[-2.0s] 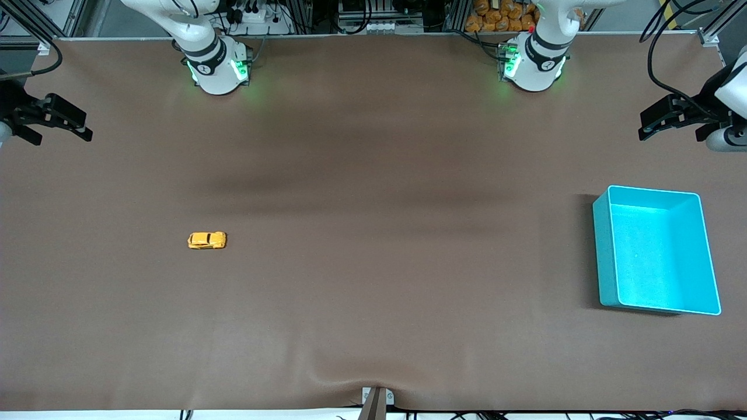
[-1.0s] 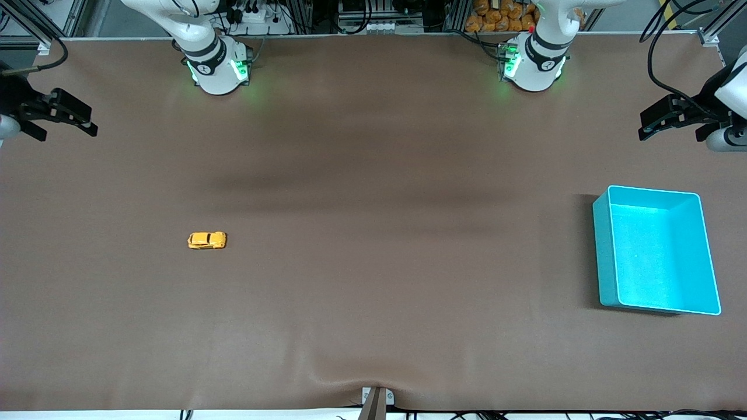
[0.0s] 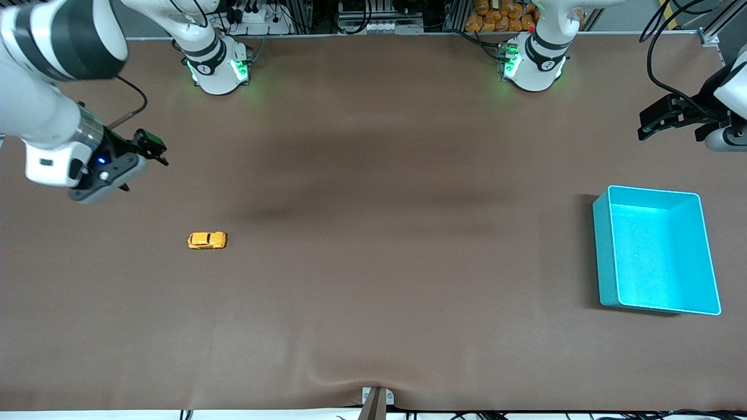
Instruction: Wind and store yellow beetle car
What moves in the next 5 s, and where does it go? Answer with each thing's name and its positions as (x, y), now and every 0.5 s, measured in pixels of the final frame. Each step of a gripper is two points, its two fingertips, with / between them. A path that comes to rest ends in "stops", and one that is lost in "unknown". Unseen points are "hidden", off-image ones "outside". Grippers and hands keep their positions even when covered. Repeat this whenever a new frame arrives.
yellow beetle toy car: (207, 240) (207, 240) (207, 240) (207, 240) (207, 240) (207, 240) (203, 241) (194, 243) (185, 245) (169, 245) (158, 244)
robot's right gripper: (127, 185)/(163, 162) (162, 212)/(182, 181) (186, 237)/(194, 207) (198, 245)/(203, 217) (201, 247)/(205, 223) (202, 247)/(206, 228) (196, 247)/(199, 233) (188, 251)/(191, 237) (178, 251)/(182, 237) (161, 251)/(165, 237) (149, 250)/(154, 237)

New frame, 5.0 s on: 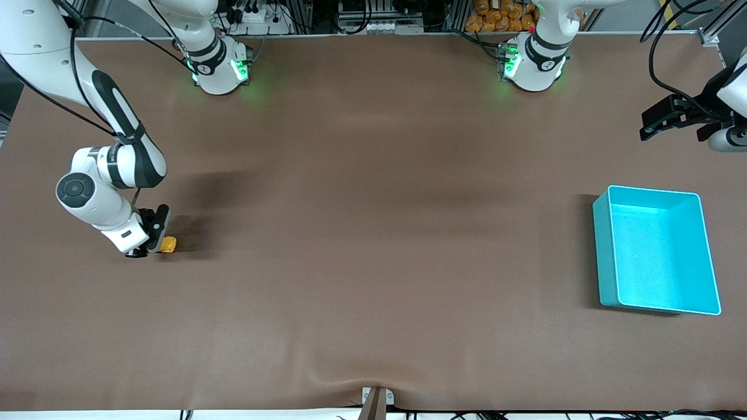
yellow beetle toy car: (159, 244) (143, 244) (162, 245) (247, 254) (390, 263) (519, 264) (574, 265) stops
robot's left gripper: (644, 136)/(696, 136) (643, 136)/(695, 136) (643, 136)/(695, 136) (643, 136)/(695, 136) (643, 136)/(695, 136) (643, 136)/(695, 136) (643, 137)/(695, 137) (644, 159)/(694, 158) (632, 193)/(677, 190) (615, 223)/(652, 211) (597, 247)/(624, 225)
robot's right gripper: (150, 250)/(155, 237) (134, 249)/(139, 236) (120, 255)/(131, 232) (98, 257)/(113, 228) (85, 258)/(100, 227) (68, 262)/(86, 228) (25, 250)/(56, 214) (20, 231)/(65, 209) (8, 211)/(56, 208) (12, 193)/(61, 192) (16, 193)/(64, 192)

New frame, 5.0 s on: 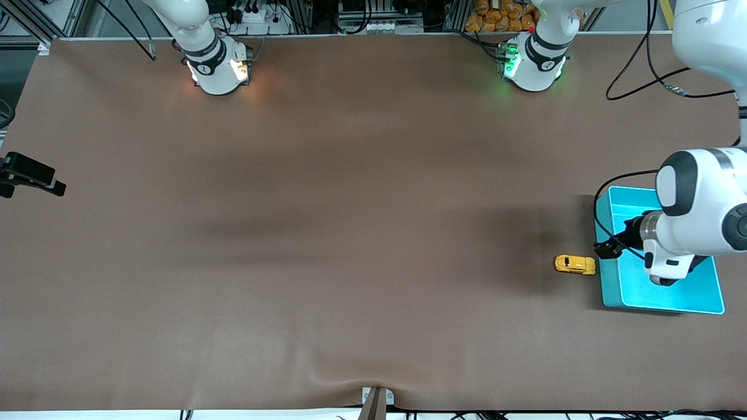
yellow beetle toy car: (574, 265) (574, 265) (574, 265) (574, 265) (574, 263) (568, 266) (590, 266) (643, 257) (679, 243) (677, 238) (659, 245)
robot's left gripper: (598, 246)/(625, 225) (590, 262)/(602, 233) (586, 272)/(586, 240) (579, 274)/(578, 244) (575, 270)/(574, 249) (569, 273)/(569, 258) (592, 275)/(595, 260) (641, 266)/(649, 252) (672, 248)/(685, 239) (667, 240)/(683, 237) (651, 249)/(667, 248)
robot's right gripper: (16, 193)/(64, 192) (29, 195)/(78, 192) (19, 194)/(70, 191) (14, 182)/(69, 180) (24, 167)/(79, 165) (37, 160)/(90, 158) (53, 163)/(104, 159) (58, 164)/(108, 159) (62, 164)/(112, 159) (52, 158)/(102, 154) (37, 155)/(87, 154)

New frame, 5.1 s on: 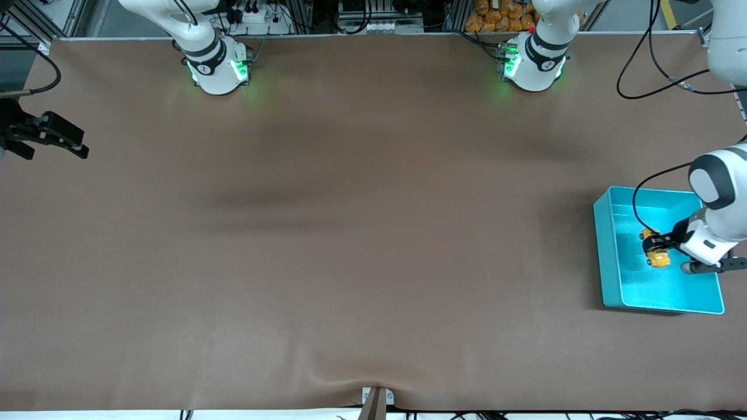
yellow beetle toy car: (655, 247) (645, 245) (638, 242) stops
robot's left gripper: (646, 250)/(662, 248) (635, 246)/(651, 245) (628, 243)/(643, 242) (629, 247)/(661, 245) (650, 234)/(689, 234) (610, 209)/(652, 206) (621, 168)/(667, 164) (634, 141)/(682, 138) (638, 133)/(688, 132) (638, 132)/(689, 130) (630, 132)/(681, 129)

